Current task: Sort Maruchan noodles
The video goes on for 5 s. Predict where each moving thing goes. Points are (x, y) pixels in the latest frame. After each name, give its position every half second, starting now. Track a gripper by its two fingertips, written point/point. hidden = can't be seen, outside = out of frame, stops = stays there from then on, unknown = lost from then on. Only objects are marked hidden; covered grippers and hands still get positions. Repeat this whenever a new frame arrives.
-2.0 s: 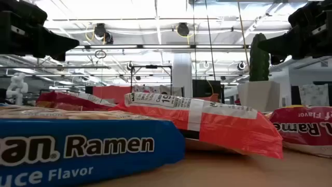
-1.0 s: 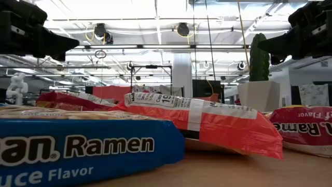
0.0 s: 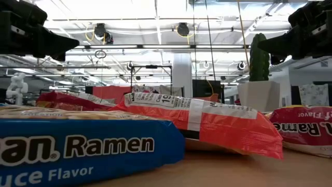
robot's left gripper: (78, 43)/(78, 43) (78, 43)/(78, 43) (78, 43)/(78, 43) (78, 43)/(78, 43) (78, 43)/(78, 43) (78, 43)/(78, 43) (78, 43)/(78, 43) (79, 40)/(79, 40) (83, 10)/(83, 10) outside outside
robot's right gripper: (260, 52)/(260, 52) (260, 51)/(260, 51) (259, 54)/(259, 54) (255, 59)/(255, 59) (251, 4)/(251, 4) outside outside outside outside outside (260, 24)/(260, 27)

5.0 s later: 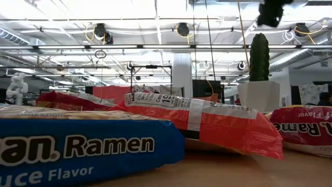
blue and yellow soy sauce ramen packet: hidden hidden hidden hidden hidden hidden hidden (270, 86) (268, 73) (249, 54) (225, 36)
robot's left gripper: outside outside outside outside outside outside (151, 14)/(151, 14) (170, 24)/(171, 22) (186, 15)/(191, 5) (186, 2)/outside (182, 9)/outside
robot's right gripper: (260, 24)/(260, 27) (295, 78)/(288, 83) (289, 88)/(284, 92) (289, 106)/(282, 107) (298, 122)/(290, 123) (280, 121)/(278, 121) (280, 94)/(280, 94) (291, 45)/(291, 45) (265, 29)/(265, 29) (240, 25)/(240, 25) (211, 6)/(211, 6)

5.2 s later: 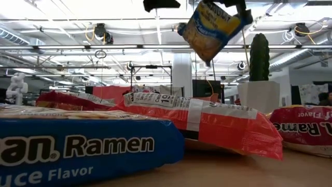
blue and yellow soy sauce ramen packet: (213, 29) (208, 11) (201, 5) (198, 3) (198, 2) (196, 1) (198, 1) (195, 1) (193, 1) (192, 0) hidden
robot's left gripper: (179, 5)/outside (168, 2)/outside (163, 17)/(168, 2) (163, 22)/(169, 8) (176, 5)/outside (179, 6)/outside (188, 5)/outside (185, 7)/outside outside (185, 4)/outside outside

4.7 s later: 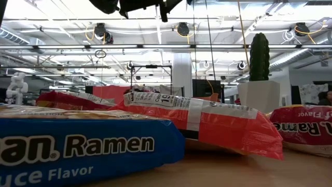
blue and yellow soy sauce ramen packet: (190, 0) hidden hidden hidden hidden hidden hidden hidden hidden hidden (162, 17)
robot's left gripper: outside outside outside outside outside outside outside outside (179, 2)/outside (176, 9)/(176, 2) (162, 18)/(164, 12)
robot's right gripper: outside outside outside outside outside outside outside outside outside outside outside/(221, 5)

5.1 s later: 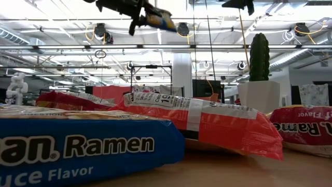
blue and yellow soy sauce ramen packet: (159, 20) (137, 46) (112, 54) (97, 68) (83, 83) hidden hidden hidden hidden hidden hidden
robot's left gripper: (159, 23)/(161, 17) (136, 49)/(141, 45) (111, 55)/(116, 52) (94, 70)/(100, 67) (83, 84)/(89, 81) (79, 90)/(90, 86) (87, 79)/(100, 73) (97, 69)/(109, 61) (108, 60)/(119, 50) (112, 58)/(118, 49) (106, 83)/(105, 80)
robot's right gripper: (219, 0)/(222, 5) (217, 7)/(220, 12) (216, 10)/(219, 14) (214, 6)/(217, 11) (214, 6)/(217, 12) (214, 6)/(216, 12) (212, 6)/(215, 12) (214, 14)/(217, 20) (223, 25)/(225, 31) (221, 25)/(224, 31) (207, 7)/(211, 14)

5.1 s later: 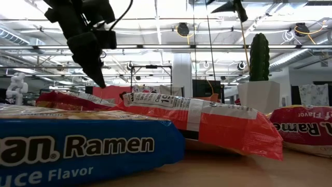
dark red ramen packet: (77, 105) (77, 105) (77, 105) (84, 102) (98, 102) (102, 108) (104, 109) stops
robot's left gripper: (104, 88)/(102, 84) (101, 96)/(97, 94) (103, 111)/(100, 112) (105, 118)/(101, 121) (117, 124)/(115, 126) (112, 112)/(112, 112) (105, 64)/(104, 64) (109, 22)/(109, 22) outside outside outside
robot's right gripper: (206, 5)/(210, 12) outside/(199, 2) outside/(199, 1) outside outside/(218, 0) outside outside outside outside outside outside

